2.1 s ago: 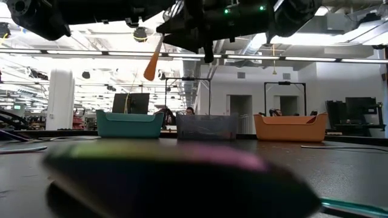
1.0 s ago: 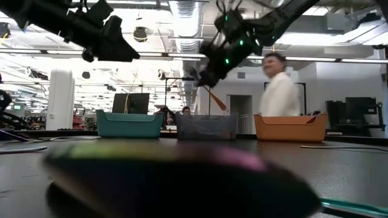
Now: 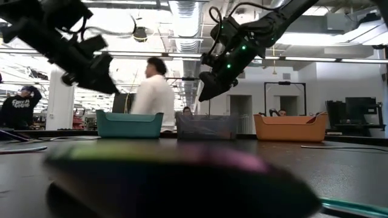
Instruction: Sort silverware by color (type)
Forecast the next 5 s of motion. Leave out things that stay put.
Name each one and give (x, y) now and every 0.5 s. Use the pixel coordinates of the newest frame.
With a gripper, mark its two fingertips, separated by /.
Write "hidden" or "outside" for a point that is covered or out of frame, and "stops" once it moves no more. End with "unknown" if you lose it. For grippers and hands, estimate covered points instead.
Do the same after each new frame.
iridescent spoon: (64, 139) (64, 139) (64, 139) (82, 130) (119, 125) (138, 133) (141, 139) (143, 139) (152, 125) (170, 91) (200, 47)
black fork: (68, 139) (68, 139) (68, 139) (82, 131) (114, 129) (153, 137) (172, 142) (175, 142) (183, 133) (196, 111) (215, 144)
left gripper: (119, 93)/(112, 94) (97, 114)/(91, 114) (75, 135)/(71, 135) (100, 125)/(98, 126) (137, 119)/(135, 120) (160, 112)/(157, 115) (157, 100)/(153, 103) (140, 91)/(134, 93) (128, 85)/(121, 87) (125, 85)/(117, 88) (116, 91)/(108, 93)
right gripper: (199, 101)/(202, 100) (204, 85)/(208, 88) (208, 69)/(214, 76) (209, 68)/(216, 76) (210, 71)/(217, 80) (213, 77)/(220, 86) (197, 96)/(204, 102) (167, 122)/(173, 125) (149, 126)/(155, 128) (152, 98)/(155, 98) (190, 41)/(192, 43)

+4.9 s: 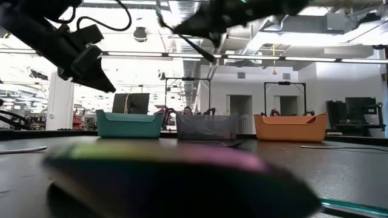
iridescent spoon: (184, 38) (263, 82) (287, 108) hidden hidden hidden hidden hidden hidden hidden hidden
black fork: (215, 144) (215, 144) (215, 144) (215, 144) (215, 144) (218, 144) (224, 145) (230, 146) (231, 146) (230, 146) (219, 145)
left gripper: (116, 90)/(108, 92) (116, 93)/(108, 94) (117, 92)/(109, 94) (122, 89)/(113, 92) (123, 88)/(114, 91) (124, 87)/(115, 90) stops
right gripper: (173, 30)/(175, 33) (256, 84)/(259, 84) (278, 110)/(281, 111) (253, 108)/(258, 109) (215, 119)/(221, 122) (206, 139)/(211, 141) (214, 139)/(220, 142) (222, 140)/(229, 143) (216, 140)/(222, 143) (199, 139)/(205, 141) (198, 133)/(202, 135)

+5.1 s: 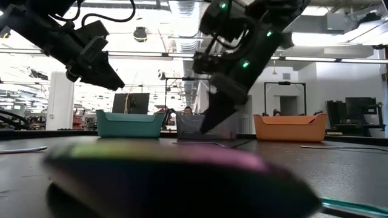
black fork: (216, 144) (215, 144) (206, 144) (198, 127) (169, 83) (164, 67) (158, 52) (147, 64) (134, 85) (121, 102) hidden
left gripper: (125, 85)/(116, 90) (125, 84)/(116, 90) (133, 82)/(126, 87) (150, 79)/(144, 84) (138, 54)/(132, 58) (147, 43)/(144, 47) (157, 33)/(156, 36) (152, 51)/(151, 53) (142, 77)/(140, 78) (134, 98)/(131, 100) (141, 95)/(139, 97)
right gripper: (200, 131)/(203, 133) (209, 141)/(214, 143) (202, 142)/(207, 144) (186, 124)/(189, 126) (159, 73)/(161, 76) (158, 62)/(159, 65) (157, 51)/(157, 54) (158, 52)/(159, 57) (159, 56)/(161, 64) (158, 63)/(161, 70) (160, 72)/(164, 79)

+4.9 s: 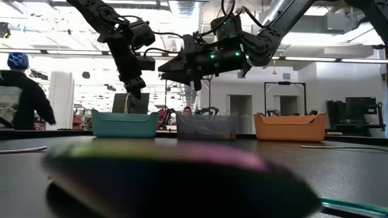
black fork: (350, 148) (350, 148) (350, 148) (350, 148) (350, 148) (333, 148) (236, 73) (224, 39) (223, 35) (203, 48) (152, 77)
left gripper: (140, 97)/(137, 99) (149, 86)/(147, 88) (164, 71)/(161, 76) (166, 57)/(163, 63) (167, 54)/(164, 61) (167, 48)/(166, 56) (181, 58)/(179, 65) (206, 35)/(204, 44) (219, 21)/(219, 27) (200, 35)/(199, 39) (154, 68)/(152, 70)
right gripper: (158, 69)/(161, 76) (181, 81)/(186, 88) (253, 89)/(257, 92) (318, 128)/(324, 129) (369, 152)/(375, 154) (339, 148)/(342, 149) (233, 73)/(236, 75) (221, 38)/(221, 41) (221, 33)/(221, 38) (222, 37)/(223, 43) (225, 46)/(228, 54)

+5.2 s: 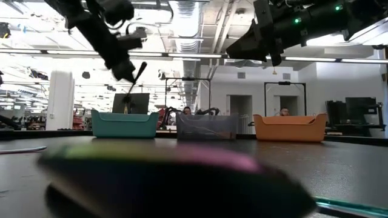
iridescent spoon: (15, 151) (15, 151) (15, 151) (15, 151) (14, 150) (13, 150) (12, 147) (18, 131) (82, 96) (156, 68) (181, 60)
slim metal utensil: hidden hidden hidden hidden hidden hidden hidden (39, 115) (28, 134) (17, 152) (17, 152)
left gripper: (136, 81)/(133, 82) (131, 90)/(128, 91) (126, 99)/(123, 99) (115, 84)/(113, 84) outside outside outside (1, 122)/(0, 124) (70, 100)/(68, 102) (151, 73)/(149, 76) (174, 65)/(171, 69)
right gripper: (226, 50)/(230, 58) (227, 54)/(232, 62) (228, 58)/(233, 65) (230, 51)/(234, 61) (236, 45)/(239, 54) (242, 39)/(244, 50) (241, 38)/(244, 49) (241, 38)/(244, 49) (237, 36)/(239, 46) (229, 33)/(232, 46) (224, 36)/(227, 50)

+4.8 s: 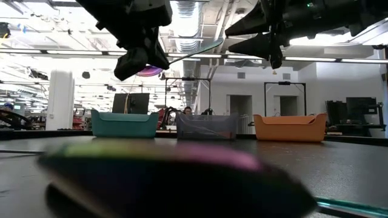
iridescent spoon: (176, 60) (188, 59) (211, 68) (258, 83) (286, 95) (289, 97) (277, 85) (270, 73) (281, 90) (290, 104) (296, 112)
left gripper: (169, 65)/(167, 69) (181, 65)/(178, 68) (177, 70)/(172, 71) (158, 82)/(153, 84) (153, 86)/(148, 88) (156, 85)/(151, 87) (157, 86)/(152, 88) (157, 88)/(152, 89) (157, 88)/(152, 90) (146, 94)/(140, 96) (118, 108)/(111, 109)
right gripper: (225, 33)/(229, 49) (222, 40)/(226, 51) (240, 51)/(242, 56) (280, 66)/(282, 69) (306, 80)/(308, 82) (307, 84)/(310, 86) (298, 73)/(300, 76) (296, 65)/(297, 68) (306, 80)/(308, 82) (308, 84)/(310, 88) (301, 73)/(303, 81)

